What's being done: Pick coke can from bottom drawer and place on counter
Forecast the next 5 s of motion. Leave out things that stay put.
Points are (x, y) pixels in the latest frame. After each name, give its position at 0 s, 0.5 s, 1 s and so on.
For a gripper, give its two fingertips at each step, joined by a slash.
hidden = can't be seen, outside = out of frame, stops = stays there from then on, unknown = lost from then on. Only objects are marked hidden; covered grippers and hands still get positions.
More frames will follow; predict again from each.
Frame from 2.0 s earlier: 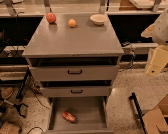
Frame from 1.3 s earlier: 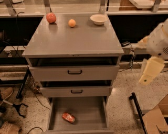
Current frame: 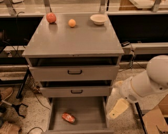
robot gripper: (114, 84)/(109, 118) (114, 96)/(105, 126) (111, 105)/(99, 132) (107, 107)/(96, 132) (104, 107)/(93, 130) (100, 108)/(91, 128) (96, 110)/(88, 128) (93, 109)/(86, 128) (85, 108)/(80, 128) (80, 108)/(75, 127) (76, 107)/(71, 126)

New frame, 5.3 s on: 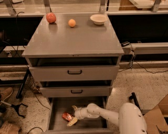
red coke can: (69, 118) (69, 118) (68, 117) (69, 116) (73, 116) (80, 112) (83, 110) (85, 108) (84, 107) (83, 105) (83, 101)
robot gripper: (72, 106)/(67, 125) (71, 106)/(66, 125) (69, 109)/(65, 122) (69, 112)/(67, 121) (73, 111)/(72, 121) (79, 107)/(79, 118) (82, 105)/(83, 116) (83, 103)/(84, 114) (81, 101)/(83, 113) (80, 98)/(82, 111) (80, 94)/(83, 108)

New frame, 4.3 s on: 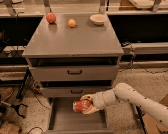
red coke can: (83, 106) (83, 102) (82, 98) (85, 91) (95, 74) (102, 57) (101, 44) (96, 35) (94, 36) (92, 38) (90, 40)
robot gripper: (80, 99)/(82, 113) (80, 95)/(83, 109) (80, 91)/(83, 106) (82, 83)/(85, 99) (92, 66)/(94, 83) (100, 50)/(100, 65) (99, 37)/(98, 51) (96, 29)/(95, 43) (93, 30)/(92, 43) (91, 31)/(90, 45) (88, 32)/(88, 46)

